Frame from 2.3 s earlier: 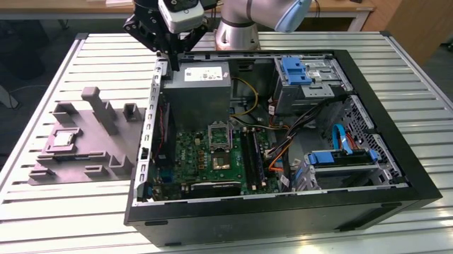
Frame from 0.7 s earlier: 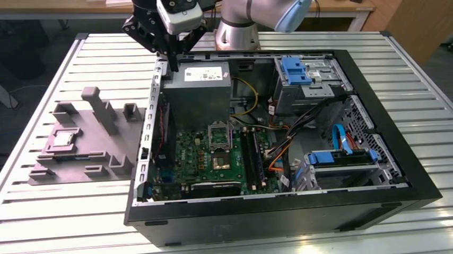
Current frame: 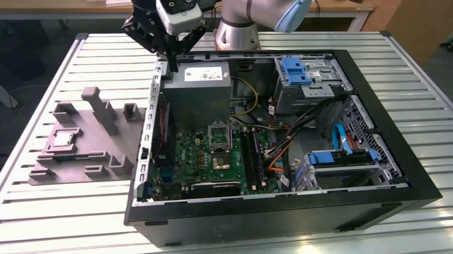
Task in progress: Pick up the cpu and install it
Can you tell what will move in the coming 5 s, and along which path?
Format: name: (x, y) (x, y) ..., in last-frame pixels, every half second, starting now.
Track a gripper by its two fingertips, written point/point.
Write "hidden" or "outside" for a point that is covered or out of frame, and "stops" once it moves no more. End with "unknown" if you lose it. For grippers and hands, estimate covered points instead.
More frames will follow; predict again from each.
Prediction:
gripper: (176, 71)/(176, 71) (175, 71)/(175, 71) (174, 72)/(173, 72) (171, 72)/(171, 72) (170, 72)/(169, 72) (169, 72)/(168, 73) stops

